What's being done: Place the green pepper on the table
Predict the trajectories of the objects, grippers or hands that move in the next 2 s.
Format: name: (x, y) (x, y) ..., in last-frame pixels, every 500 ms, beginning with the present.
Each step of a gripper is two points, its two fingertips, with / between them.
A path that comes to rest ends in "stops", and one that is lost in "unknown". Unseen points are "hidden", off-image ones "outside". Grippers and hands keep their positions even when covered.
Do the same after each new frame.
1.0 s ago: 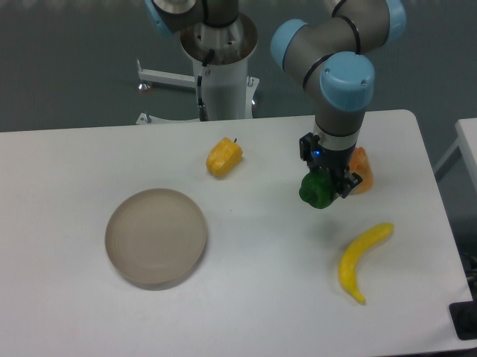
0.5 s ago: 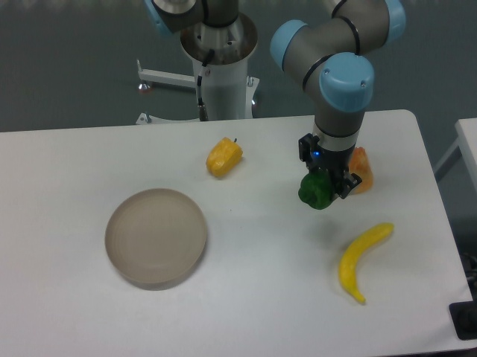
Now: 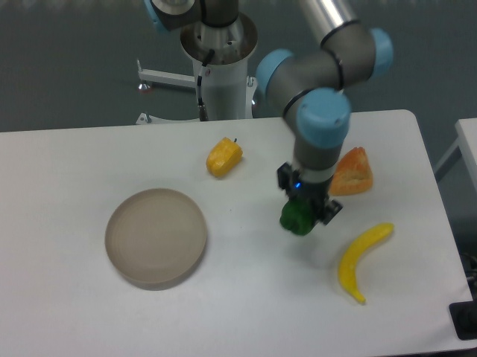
green pepper: (300, 216) (263, 253) (257, 262) stops
gripper: (306, 217)/(302, 213) (266, 259)/(259, 255) (276, 267)/(242, 245) (300, 244)/(266, 221) (328, 207)/(297, 180)

